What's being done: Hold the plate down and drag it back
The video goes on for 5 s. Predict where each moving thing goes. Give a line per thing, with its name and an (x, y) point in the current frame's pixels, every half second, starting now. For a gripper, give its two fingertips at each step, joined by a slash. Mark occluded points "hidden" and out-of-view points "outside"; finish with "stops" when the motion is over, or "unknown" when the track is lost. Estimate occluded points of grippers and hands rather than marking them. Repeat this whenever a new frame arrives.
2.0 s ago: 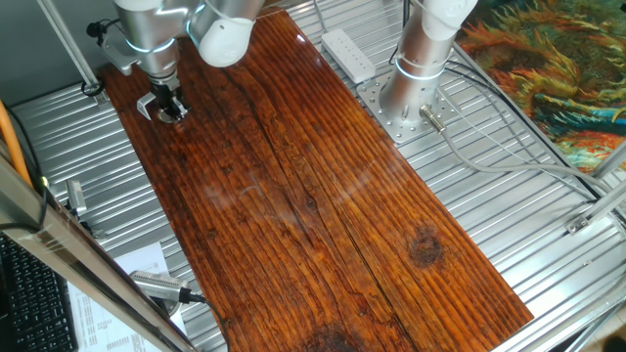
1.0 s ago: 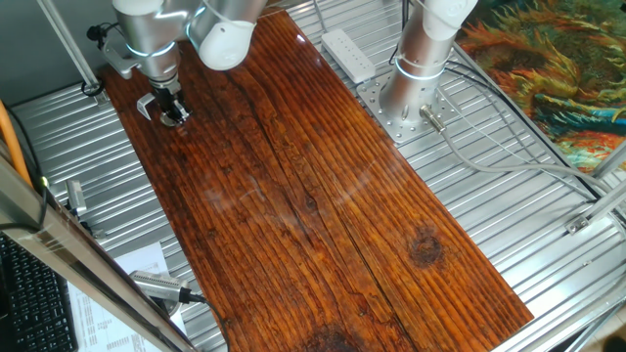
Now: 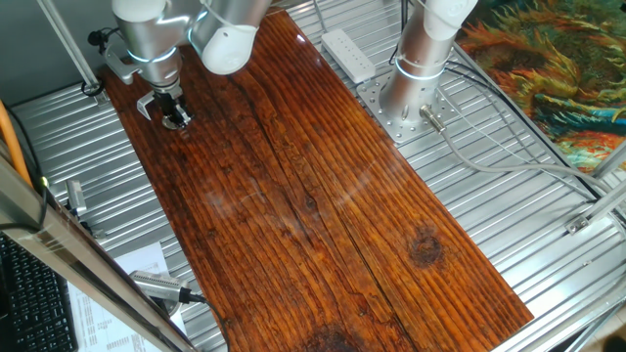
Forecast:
small round metal plate: (176, 120) (177, 121) (178, 123) (180, 124) (180, 125) (180, 125) (180, 125) (180, 125) (181, 127) (182, 129) (183, 132)
gripper: (179, 127)/(179, 126) (180, 128)/(180, 127) (181, 129)/(181, 129) (183, 131)/(182, 131) (183, 131)/(183, 131) (183, 131)/(183, 131) (183, 131)/(183, 131) (183, 132)/(183, 131) (184, 133)/(184, 133) (185, 135)/(184, 135) (187, 138)/(186, 138)

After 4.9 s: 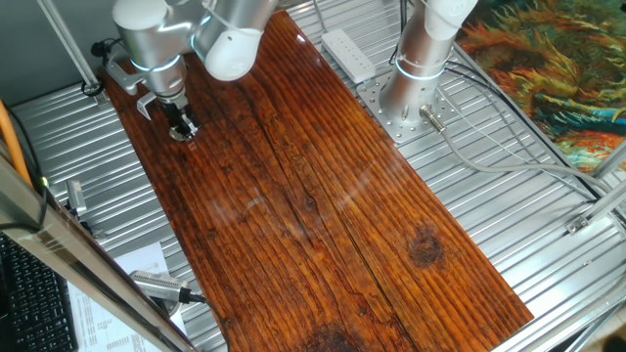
small round metal plate: (183, 131) (185, 134) (186, 135) (188, 137) (190, 139) (192, 141) (193, 142) (194, 143) stops
gripper: (187, 138)/(186, 137) (188, 140)/(188, 140) (189, 141)/(189, 141) (190, 144)/(190, 143) (193, 146)/(192, 146) (195, 148)/(194, 147) (196, 149)/(196, 149) stops

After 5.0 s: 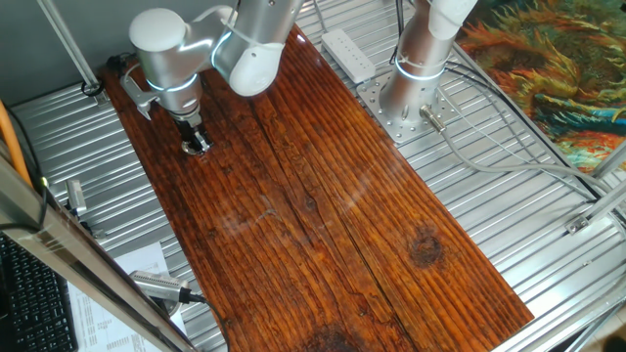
gripper: (198, 152)/(198, 152) (200, 154)/(199, 153) (201, 155)/(201, 154) (203, 157)/(203, 157) (206, 159)/(206, 159) stops

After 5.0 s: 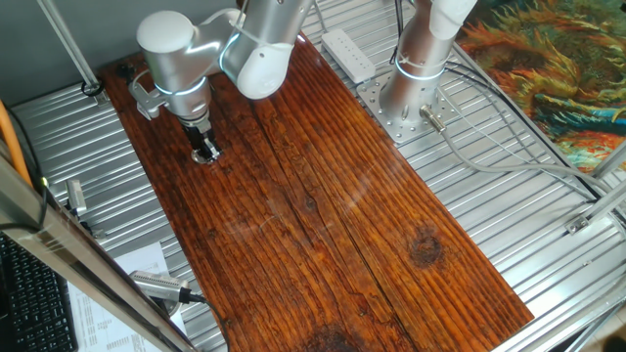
small round metal plate: (206, 154) (207, 155) (207, 156) (209, 158) (211, 160) (213, 162) (216, 164) (218, 167) (220, 168) (221, 170) (223, 173)
gripper: (208, 161)/(207, 160) (209, 162)/(208, 162) (209, 163)/(209, 162) (210, 165)/(210, 164) (212, 167)/(212, 166) (214, 169)/(214, 168) (217, 171)/(216, 170) (219, 173)/(219, 173) (221, 176)/(220, 175) (222, 178)/(222, 178) (225, 181)/(224, 181)

